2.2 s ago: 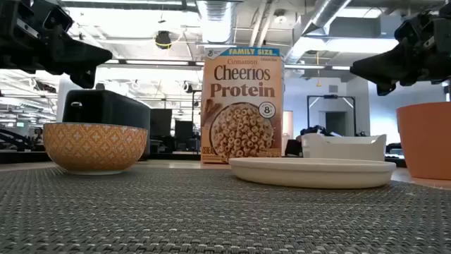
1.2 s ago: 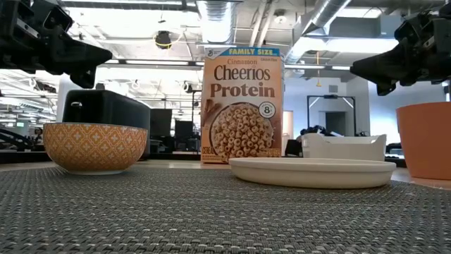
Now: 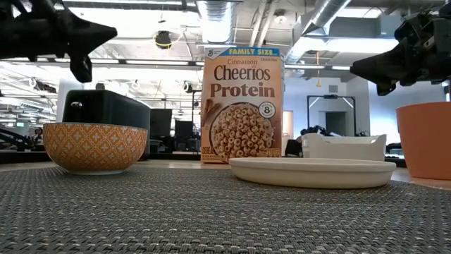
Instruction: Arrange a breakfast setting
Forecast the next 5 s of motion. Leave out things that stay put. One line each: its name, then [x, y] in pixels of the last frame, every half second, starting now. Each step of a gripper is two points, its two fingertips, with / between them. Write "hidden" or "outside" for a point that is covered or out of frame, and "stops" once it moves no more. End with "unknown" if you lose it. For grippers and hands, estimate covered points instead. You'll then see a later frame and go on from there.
robot's left gripper: [117, 31]/[117, 31] [122, 28]/[122, 28] [157, 1]/[157, 0] [180, 12]/[180, 12] [191, 33]/[197, 28] [198, 42]/[208, 28] [207, 52]/[215, 40] [213, 53]/[218, 44] [218, 59]/[224, 50] [217, 46]/[224, 35] [207, 40]/[215, 31]

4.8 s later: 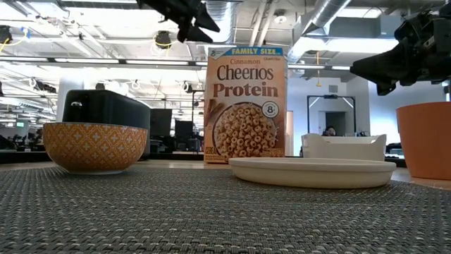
Cheerios Protein cereal box: [245, 105] [245, 105] [245, 105] [245, 105] [245, 105] [246, 105] [247, 105] [249, 105] [252, 104] [255, 97] [258, 55]
robot's left gripper: [212, 40]/[219, 31] [202, 45]/[211, 35] [197, 45]/[209, 40] [187, 53]/[193, 40] [187, 79]/[192, 63] [188, 80]/[194, 68] [205, 95]/[209, 83] [219, 105]/[224, 94] [227, 100]/[231, 94] [233, 96]/[233, 95] [232, 43]/[232, 43]

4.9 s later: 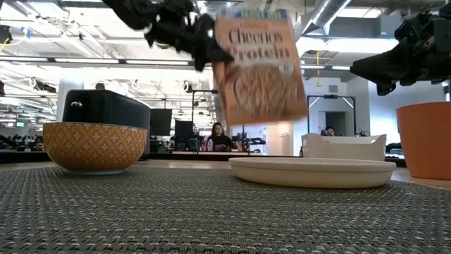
Cheerios Protein cereal box: [259, 66] [254, 11] [276, 0] hidden hidden hidden hidden hidden hidden [282, 0] [265, 0]
robot's left gripper: [234, 57]/[234, 57] outside outside outside outside outside outside outside outside outside outside
robot's right gripper: [352, 68]/[349, 72] [364, 13]/[360, 22] outside/[352, 14] outside/[329, 1] outside outside outside outside outside outside outside

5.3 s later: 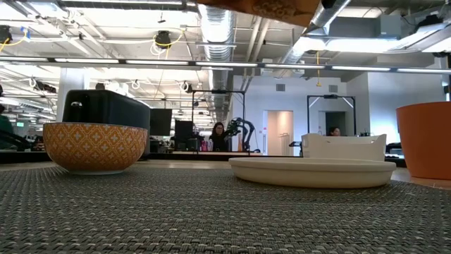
Cheerios Protein cereal box: [255, 0] [218, 0] [219, 17] [215, 34] [211, 36] [205, 35] [201, 34] [200, 32] [197, 31] [199, 30] [201, 37]
robot's right gripper: outside outside outside/[292, 10] [292, 7]/[287, 22] outside/[281, 14] outside/[275, 11] outside/[273, 7] outside/[274, 8] outside/[273, 8] outside/[271, 6] [281, 2]/[275, 15]

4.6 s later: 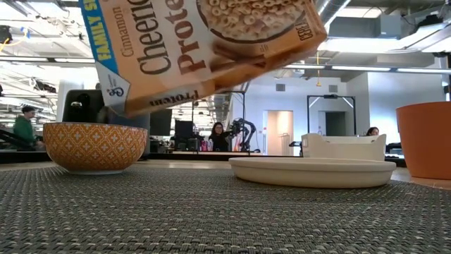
Cheerios Protein cereal box: [200, 31] [202, 38] [215, 18] [217, 22] [218, 26] [220, 30] [225, 22] [231, 14] [244, 7] [264, 0] hidden
robot's right gripper: outside/[271, 6] outside/[276, 10] outside outside/[280, 11] [292, 13]/[287, 28] [300, 18]/[294, 32] outside/[304, 8] outside/[307, 8] outside/[306, 7] outside outside

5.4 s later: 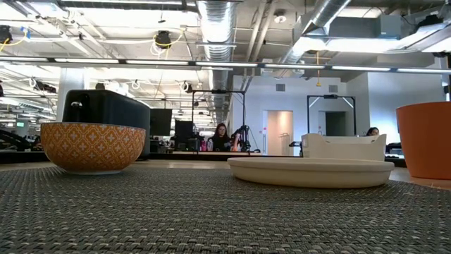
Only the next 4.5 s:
Cheerios Protein cereal box: hidden hidden hidden hidden hidden hidden hidden [253, 54] [253, 80] [247, 95]
robot's left gripper: outside outside outside outside outside outside outside [242, 40]/[243, 39] [233, 69]/[233, 69] [227, 91]/[227, 91]
robot's right gripper: outside outside outside outside outside outside outside outside outside outside/[332, 1]

